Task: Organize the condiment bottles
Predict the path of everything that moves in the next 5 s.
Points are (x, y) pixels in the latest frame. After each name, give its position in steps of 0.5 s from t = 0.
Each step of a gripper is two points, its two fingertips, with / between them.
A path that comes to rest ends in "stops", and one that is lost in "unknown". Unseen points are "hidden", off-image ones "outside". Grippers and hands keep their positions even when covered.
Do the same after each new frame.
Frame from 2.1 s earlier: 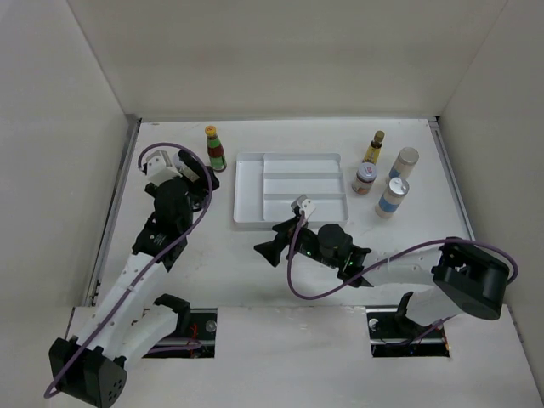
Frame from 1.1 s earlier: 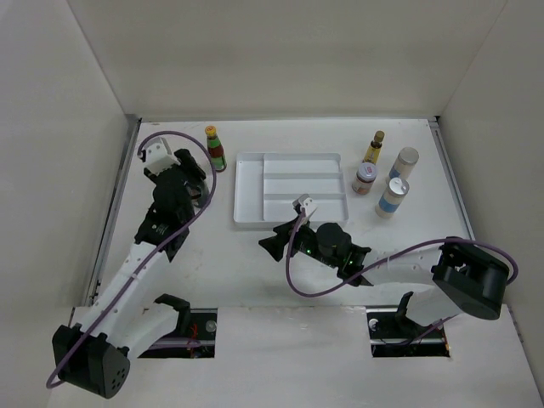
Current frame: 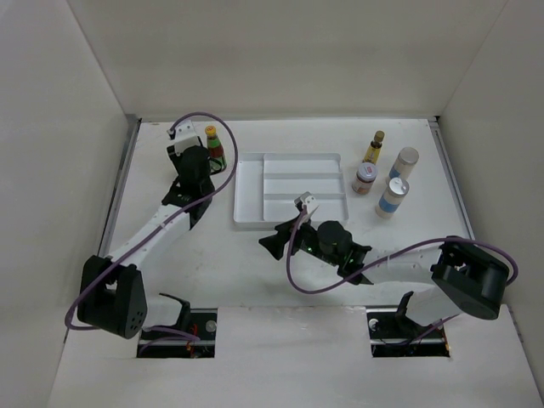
tall dark bottle with black cap: hidden (228, 167) (246, 153) stops
red sauce bottle with yellow cap: (216, 150) hidden (216, 150) (216, 150) (216, 150) (216, 150) (216, 150) (221, 157) (234, 171) (249, 179) (248, 174)
robot's left gripper: (184, 154)/(193, 151) (207, 126)/(218, 123) (243, 122)/(252, 122) (239, 120)/(254, 119) (209, 115)/(244, 109) (201, 136)/(222, 130) (203, 129)/(221, 124) (204, 140)/(214, 138) (228, 149)/(238, 148) (243, 159)/(253, 158) (241, 152)/(250, 151)
robot's right gripper: (259, 239)/(274, 227) (265, 231)/(280, 221) (269, 227)/(283, 219) (269, 227)/(284, 219) (269, 226)/(285, 218) (269, 226)/(285, 218) (268, 226)/(285, 218) (269, 225)/(285, 217) (271, 223)/(287, 215) stops

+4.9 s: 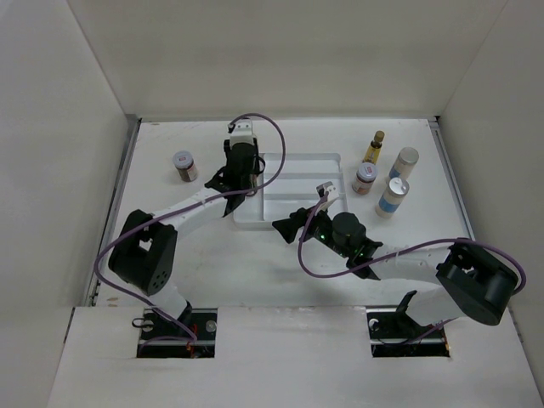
small jar with white lid: (185, 166) (185, 166) hidden hidden hidden hidden hidden (241, 198) (245, 200) (249, 203) (249, 203)
robot's left gripper: (241, 153)/(251, 153) (234, 148)/(258, 146) (189, 158)/(217, 147) (174, 166)/(198, 152) (172, 159)/(194, 146) (171, 163)/(191, 152) (174, 176)/(190, 167) (222, 181)/(242, 177) (236, 191)/(254, 188) (235, 191)/(264, 188) (198, 190)/(227, 179)
robot's right gripper: (273, 222)/(289, 214) (273, 222)/(289, 214) (273, 222)/(289, 214) (271, 224)/(288, 216) (248, 270)/(257, 250) (246, 276)/(254, 254) (247, 268)/(257, 246) (268, 237)/(270, 234) (278, 225)/(280, 222) (284, 220)/(286, 218) (318, 185)/(327, 184)

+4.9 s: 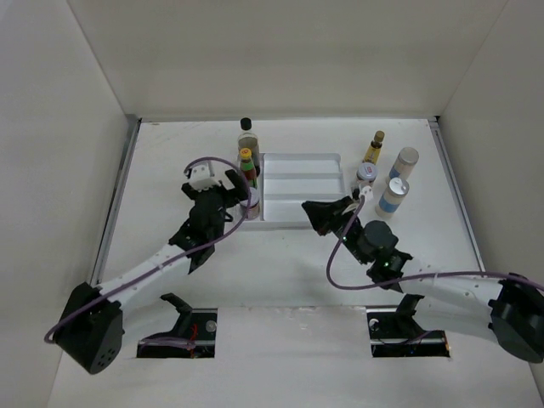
blue-label shaker with silver lid: (392, 197) (392, 197) (383, 195) (371, 192) (295, 192) (275, 200) stops
blue-label shaker with silver lid: (403, 167) (403, 167) (403, 167) (403, 167) (403, 167) (403, 167) hidden hidden hidden hidden (303, 152)
robot's left gripper: (212, 183)/(242, 175) (189, 218)/(213, 203) (196, 216)/(218, 201) (198, 215)/(220, 200) (196, 215)/(217, 199) (197, 216)/(218, 200) (198, 216)/(219, 200) (201, 218)/(222, 203) stops
robot's right gripper: (303, 202)/(305, 201) (392, 159)/(418, 175) (390, 180)/(416, 194) (375, 181)/(395, 188) (283, 182)/(303, 180) (257, 193)/(282, 187) (360, 137)/(390, 148) (404, 153)/(430, 167) (400, 156)/(417, 164) (369, 139)/(389, 145) (283, 136)/(302, 133)

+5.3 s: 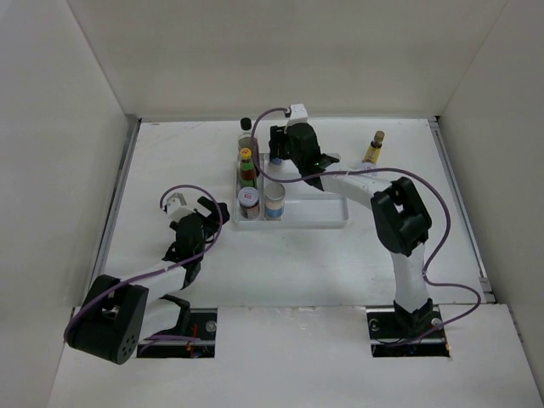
small jar with white lid: (364, 178) (364, 178) (364, 178) (364, 178) (347, 171) (322, 173) (304, 179) (308, 179) stops
robot's right gripper: (271, 143)/(288, 140) (261, 151)/(286, 147) (327, 127)/(355, 131) (358, 166)/(383, 174) (358, 168)/(377, 172) (292, 153)/(311, 153) (297, 175)/(316, 174) (299, 173)/(322, 172) (359, 129)/(385, 137) (371, 130)/(391, 135) (375, 136)/(384, 139)

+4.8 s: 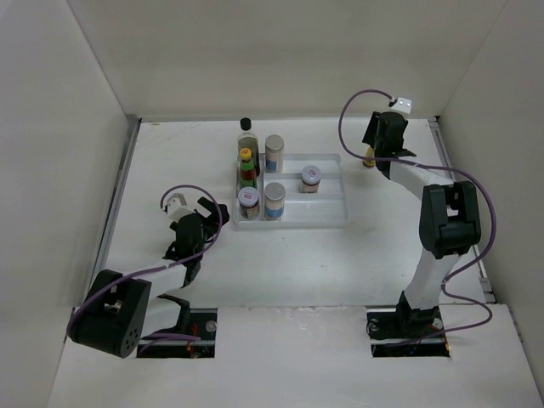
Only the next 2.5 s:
small yellow-label bottle: (373, 150) (370, 152) (335, 166) (335, 175) stops
robot's left gripper: (204, 220)/(224, 205) (202, 219)/(222, 203) (200, 216)/(220, 201) (198, 216)/(218, 200) (193, 221)/(213, 203) (194, 223)/(215, 204)
robot's right gripper: (372, 132)/(388, 136) (371, 138)/(381, 140) (336, 153)/(346, 154) (332, 165)/(344, 166) (335, 155)/(363, 161) (363, 186)/(383, 201)

